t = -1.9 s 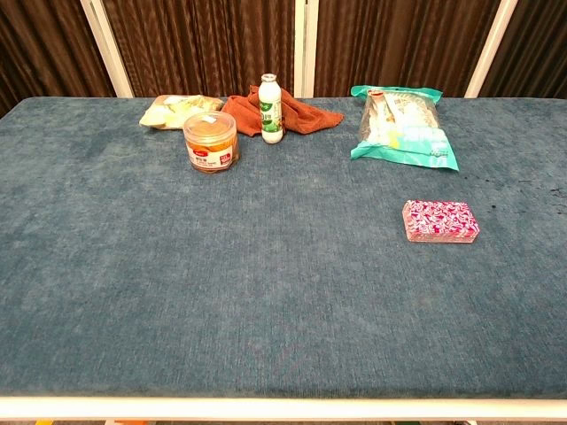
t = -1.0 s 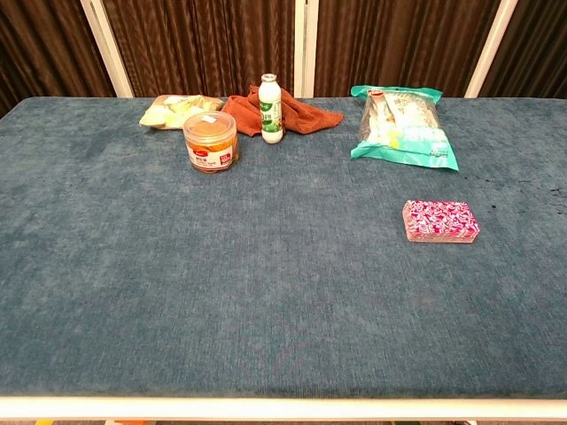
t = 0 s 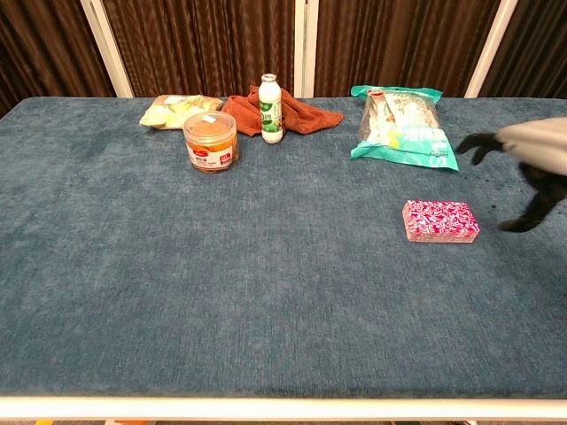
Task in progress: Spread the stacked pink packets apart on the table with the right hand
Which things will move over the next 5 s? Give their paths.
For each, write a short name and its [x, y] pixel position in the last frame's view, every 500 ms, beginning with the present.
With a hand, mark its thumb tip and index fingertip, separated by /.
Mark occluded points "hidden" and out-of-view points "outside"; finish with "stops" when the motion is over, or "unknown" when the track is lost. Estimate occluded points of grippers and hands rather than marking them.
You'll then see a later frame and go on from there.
pink patterned packet: [440, 219] [440, 219] [440, 219] [440, 219] [440, 219] [442, 220] [443, 217] [437, 207] [389, 189] [361, 201] [344, 208]
right robot hand: [501, 227]/[459, 151] [466, 242]/[429, 180] [457, 246]/[423, 190] [449, 239]/[420, 191] [444, 238]/[418, 199] [447, 237]/[423, 202] [446, 234]/[424, 199] [440, 225]/[417, 190] [395, 208]/[369, 169] [366, 218]/[337, 170] [366, 220]/[332, 160]

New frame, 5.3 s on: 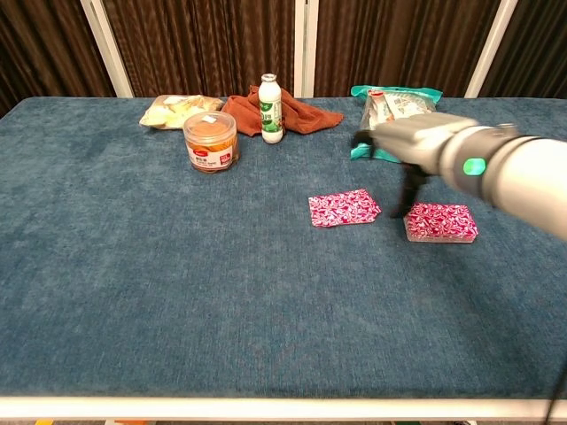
pink patterned packet: [440, 222] [440, 222] [440, 222] [440, 222] [440, 223] [441, 224] [441, 223] [441, 221] [434, 216] [394, 223] [365, 263]
right robot hand: [393, 215]/[353, 145] [455, 243]/[419, 186] [444, 245]/[414, 199] [441, 242]/[414, 200] [438, 242]/[415, 204] [438, 242]/[415, 205] [439, 242]/[416, 205] [438, 240]/[416, 202] [431, 235]/[408, 197] [397, 247]/[366, 205] [373, 287]/[331, 235]

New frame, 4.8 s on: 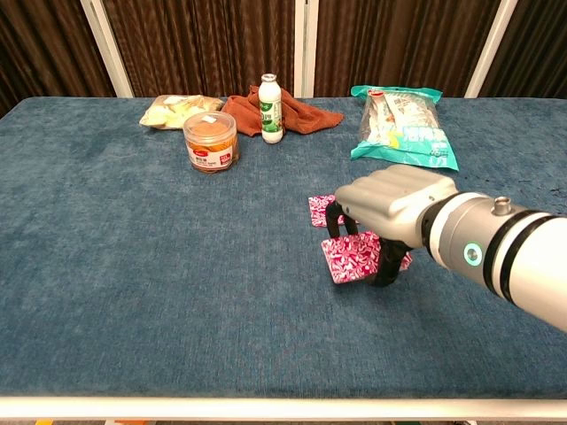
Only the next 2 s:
pink patterned packet: [365, 256] [366, 273] stops
right robot hand: [372, 282]/[334, 236] [376, 294]/[327, 232] [409, 245]/[350, 166] [492, 213]/[434, 136] outside

